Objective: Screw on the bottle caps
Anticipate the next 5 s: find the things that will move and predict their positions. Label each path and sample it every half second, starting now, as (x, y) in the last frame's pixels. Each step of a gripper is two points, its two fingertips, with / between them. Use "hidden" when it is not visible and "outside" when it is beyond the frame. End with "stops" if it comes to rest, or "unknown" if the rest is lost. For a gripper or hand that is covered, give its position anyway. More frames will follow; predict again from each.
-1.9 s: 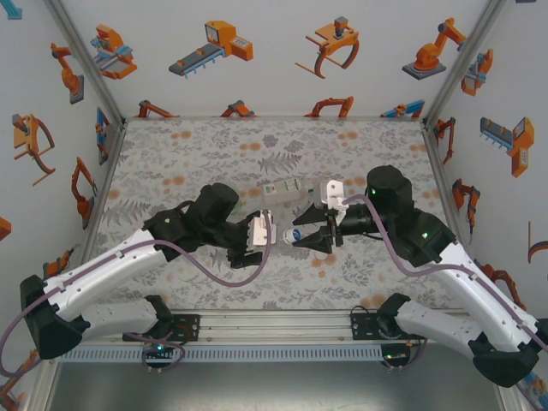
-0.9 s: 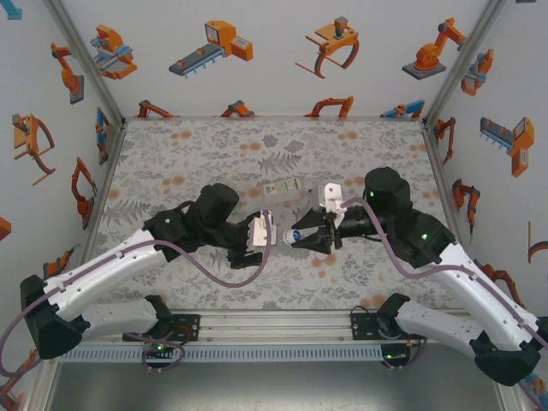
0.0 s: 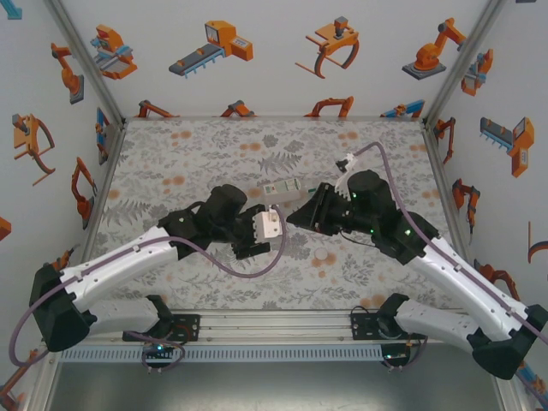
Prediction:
clear plastic bottle: (271, 229) (272, 226) (271, 233) (270, 234) (269, 236) (269, 233) (271, 230) (273, 232) (269, 240) stops
blue and white cap: (291, 220) hidden (294, 226) (292, 228) (290, 229) (289, 230) hidden (295, 225) (291, 235) stops
robot's left gripper: (273, 226)/(275, 246) (278, 222)/(280, 242) (281, 229)/(281, 251) (280, 236)/(279, 257) (279, 237)/(278, 258) (276, 229)/(277, 250) (271, 227)/(274, 247) (279, 228)/(280, 248) (276, 240)/(275, 261) stops
robot's right gripper: (294, 203)/(300, 207) (293, 198)/(305, 206) (296, 219)/(306, 197) (288, 237)/(287, 214) (285, 235)/(284, 219) (283, 212)/(287, 204) (293, 204)/(300, 209) (303, 188)/(317, 186) (298, 238)/(298, 211) (291, 251)/(287, 228) (288, 247)/(285, 227)

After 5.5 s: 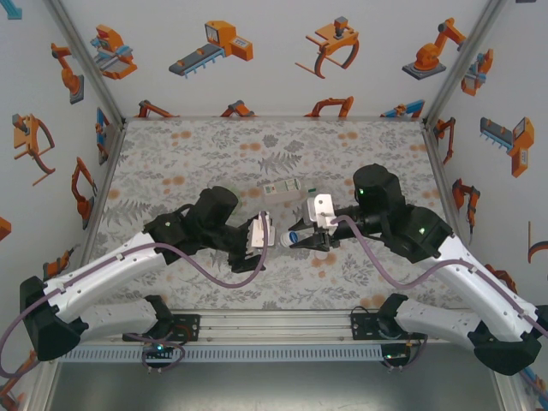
clear plastic bottle: (267, 242) (269, 237) (271, 232) (273, 229) (271, 238) (267, 245) (267, 245) (268, 242) (272, 235) stops
blue and white cap: (289, 238) (291, 232) (292, 226) (294, 223) (293, 233) (289, 241) (289, 242) (290, 238) (294, 230) (298, 227) (300, 228)
robot's left gripper: (276, 243)/(274, 264) (279, 234)/(279, 254) (279, 226)/(281, 246) (278, 223)/(281, 243) (277, 237)/(277, 258) (273, 247)/(272, 268) (274, 247)/(272, 268) (273, 245)/(272, 266) (278, 228)/(280, 249) (277, 228)/(279, 248) (282, 229)/(283, 249)
robot's right gripper: (286, 243)/(284, 229) (284, 220)/(288, 210) (300, 206)/(307, 211) (298, 199)/(311, 203) (293, 227)/(299, 206) (288, 247)/(285, 224) (283, 247)/(281, 229) (282, 242)/(281, 228) (296, 208)/(303, 206) (305, 207)/(311, 214) (314, 204)/(326, 199)

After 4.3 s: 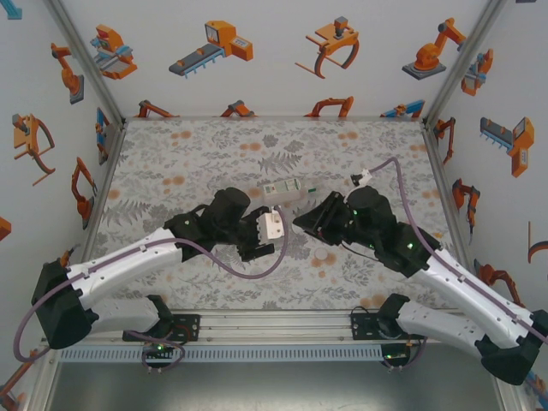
blue and white cap: (298, 226) (299, 227) (301, 229) (296, 235) (296, 236) (296, 237) (296, 237) (295, 236) (294, 233) (293, 220) (295, 218)
robot's left gripper: (278, 228)/(280, 248) (280, 226)/(282, 246) (283, 233)/(283, 254) (281, 237)/(280, 258) (281, 239)/(279, 261) (281, 239)/(279, 261) (280, 239)/(279, 260) (280, 238)/(279, 260) (279, 234)/(278, 255) (274, 220)/(278, 240) (274, 216)/(279, 236)
robot's right gripper: (304, 208)/(310, 214) (307, 200)/(318, 204) (306, 229)/(312, 210) (292, 246)/(293, 224) (290, 243)/(289, 224) (290, 241)/(290, 223) (290, 240)/(290, 223) (290, 239)/(290, 224) (287, 229)/(289, 216) (298, 201)/(305, 204) (303, 201)/(308, 208)

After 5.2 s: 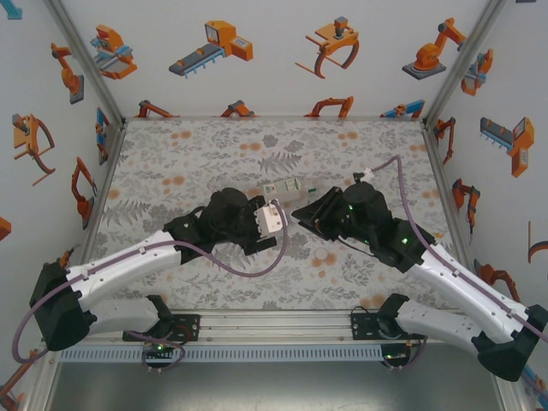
clear plastic bottle: (277, 225) (305, 219) (338, 199) (344, 189) (345, 182) (345, 175) (345, 173) stops
blue and white cap: (296, 218) hidden hidden hidden hidden hidden hidden hidden (348, 156) stops
robot's left gripper: (274, 214)/(280, 236) (272, 206)/(280, 232) (258, 198)/(271, 221) (238, 200)/(258, 216) (239, 205)/(259, 218) (241, 205)/(262, 219) (241, 203)/(261, 217) (250, 190)/(270, 205) (270, 172)/(287, 186) (286, 165)/(301, 183) (289, 173)/(303, 190)
robot's right gripper: (305, 202)/(310, 209) (328, 193)/(337, 198) (348, 167)/(358, 169) (354, 144)/(364, 145) (352, 147)/(362, 148) (349, 144)/(358, 146) (348, 140)/(360, 141) (353, 135)/(367, 137) (366, 163)/(381, 165) (388, 181)/(405, 184) (395, 192)/(413, 195)

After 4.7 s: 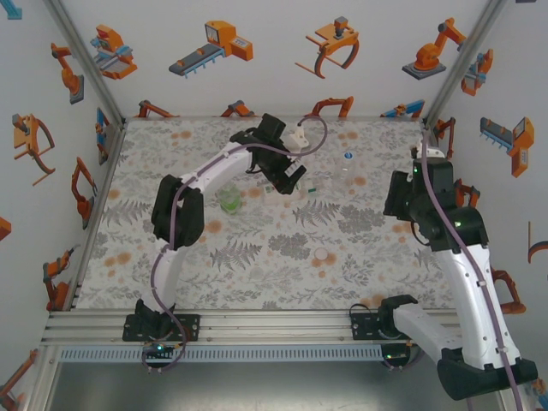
clear bottle with green-white label: (289, 191) (289, 191) (289, 191) (289, 190) (288, 187) (283, 170) (247, 163) (220, 174) (216, 179) stops
robot's left gripper: (288, 165)/(302, 183) (289, 176)/(302, 192) (290, 182)/(301, 197) (292, 185)/(300, 195) (290, 188)/(299, 197) (287, 169)/(297, 179) (245, 158)/(258, 169) (210, 173)/(225, 184) (208, 179)/(223, 189) stops
robot's right gripper: (391, 186)/(409, 189) (398, 196)/(417, 199) (399, 203)/(417, 206) (398, 205)/(417, 208) (393, 206)/(411, 209) (372, 203)/(388, 205) (332, 215)/(347, 215) (311, 228)/(326, 227) (311, 238)/(326, 237) stops

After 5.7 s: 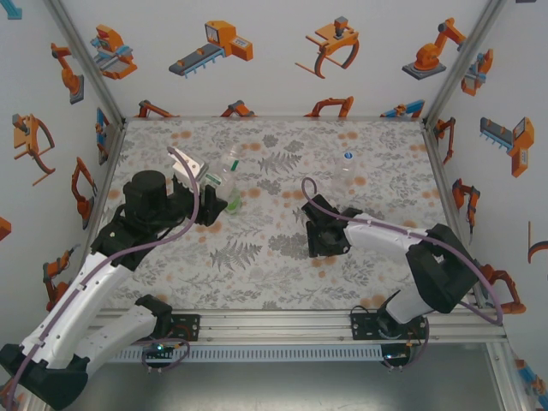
clear bottle with green-white label: (219, 180) (219, 180) (227, 188) (238, 203) (243, 217) (246, 224) (249, 227) stops
white cap: hidden hidden hidden (301, 216) (297, 218) (293, 220) (289, 220) (286, 223) (285, 225) (283, 223) (280, 221)
robot's left gripper: (212, 179)/(226, 190) (212, 180)/(227, 190) (219, 186)/(232, 196) (232, 198)/(241, 213) (240, 210)/(244, 228) (244, 216)/(247, 235) (247, 220)/(249, 239) stops
robot's right gripper: (311, 242)/(325, 241) (311, 241)/(323, 240) (310, 235)/(321, 233) (298, 211)/(309, 206) (288, 215)/(294, 202) (284, 219)/(287, 204) (281, 221)/(283, 206) (279, 223)/(279, 208) (279, 226)/(279, 211) (276, 228)/(277, 213) (272, 212)/(277, 202)

